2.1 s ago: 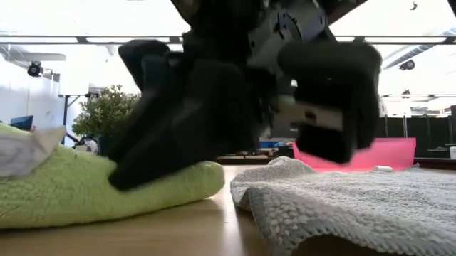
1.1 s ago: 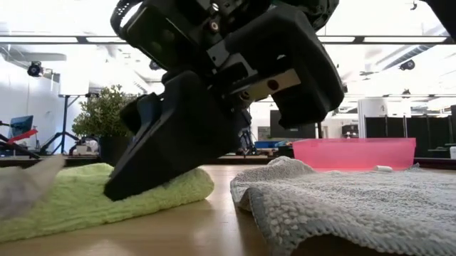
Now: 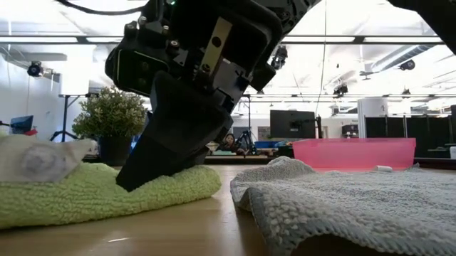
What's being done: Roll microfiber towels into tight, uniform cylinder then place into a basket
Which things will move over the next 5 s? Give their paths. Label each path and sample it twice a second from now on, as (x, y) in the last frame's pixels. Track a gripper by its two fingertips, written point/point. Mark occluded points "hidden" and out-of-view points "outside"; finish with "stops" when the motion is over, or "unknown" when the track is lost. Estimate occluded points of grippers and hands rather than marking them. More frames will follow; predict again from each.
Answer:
robot's left gripper: outside (30, 72)/outside (104, 151)/(43, 211) (101, 152)/(58, 196) (50, 178)/outside outside (40, 138)/(8, 159) outside (22, 126)/outside (9, 102)/outside outside
robot's right gripper: (120, 198)/(120, 198) (126, 212)/(126, 212) (124, 211)/(124, 211) (130, 217)/(130, 217) (132, 217)/(132, 217) (131, 216)/(131, 216) (130, 215)/(130, 215) (129, 214)/(129, 214) (127, 214)/(127, 214) (125, 214)/(125, 214) (112, 206)/(112, 206)

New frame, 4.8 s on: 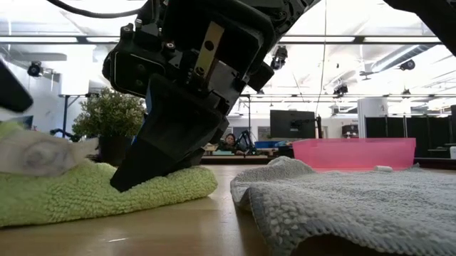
green microfiber towel: (77, 190) (71, 186) (66, 186) (66, 186) (66, 187) (65, 185) (64, 181) (64, 183) (60, 182) (59, 185) (60, 187)
robot's left gripper: (12, 99)/outside outside outside outside outside outside outside (9, 159)/(9, 165) outside outside outside
robot's right gripper: (124, 213)/(124, 213) (84, 192)/(84, 192) (58, 186)/(58, 187) (57, 186)/(57, 186) (58, 187)/(58, 187) (57, 185)/(57, 185) (54, 184)/(54, 184) (51, 183)/(51, 183) (50, 185)/(50, 186) (51, 190)/(51, 190) (51, 190)/(51, 190)

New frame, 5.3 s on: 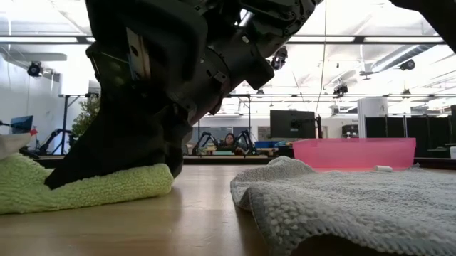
green microfiber towel: (60, 187) (67, 188) (68, 189) (71, 188) (73, 187) (66, 192) (66, 192) (66, 192) (66, 192) (64, 192) (61, 192)
robot's left gripper: outside (26, 149)/(6, 165) (6, 198)/outside outside outside outside outside outside outside outside outside
robot's right gripper: (52, 190)/(52, 190) (50, 185)/(50, 186) (55, 191)/(55, 191) (62, 178)/(63, 178) (108, 106)/(108, 106) (168, 137)/(167, 137) (158, 158)/(145, 150) (158, 159)/(128, 135) (126, 169)/(89, 128) (102, 223)/(68, 176) (76, 197)/(70, 189)

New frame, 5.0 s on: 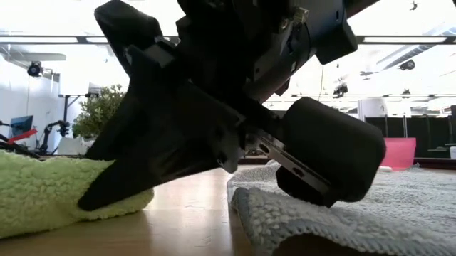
green microfiber towel: (61, 192) (61, 200) (59, 203) (49, 190) (39, 176) (36, 175) (35, 176) (35, 180) (37, 187) (33, 203) (22, 189)
robot's right gripper: (76, 197)/(70, 189) (91, 138)/(90, 138) outside outside outside outside outside outside outside (2, 177)/(4, 186) (71, 62)/(43, 64)

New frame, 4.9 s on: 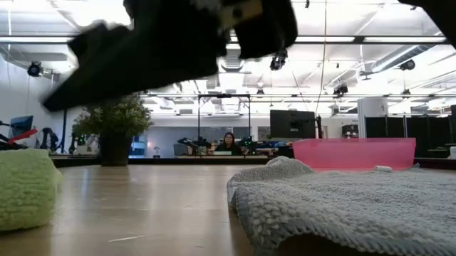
green microfiber towel: (23, 189) (18, 188) (17, 188) (16, 190) (17, 179) (20, 179) (23, 182) (22, 185) (19, 192) (21, 196) (29, 190)
grey microfiber towel: (350, 203) (350, 203) (350, 203) (350, 203) (350, 203) (350, 203) (350, 203) (347, 205) (334, 210) stops
robot's right gripper: (72, 86)/(47, 94) (43, 140)/(26, 119) (13, 137)/outside (30, 246)/outside outside outside outside outside outside outside outside

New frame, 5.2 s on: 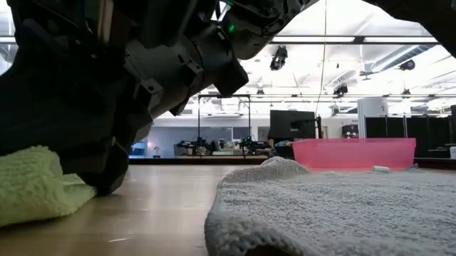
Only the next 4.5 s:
green microfiber towel: (31, 188) (31, 179) (30, 171) (30, 171) (30, 173) (32, 188) (36, 187) (38, 183) (41, 188) (43, 192)

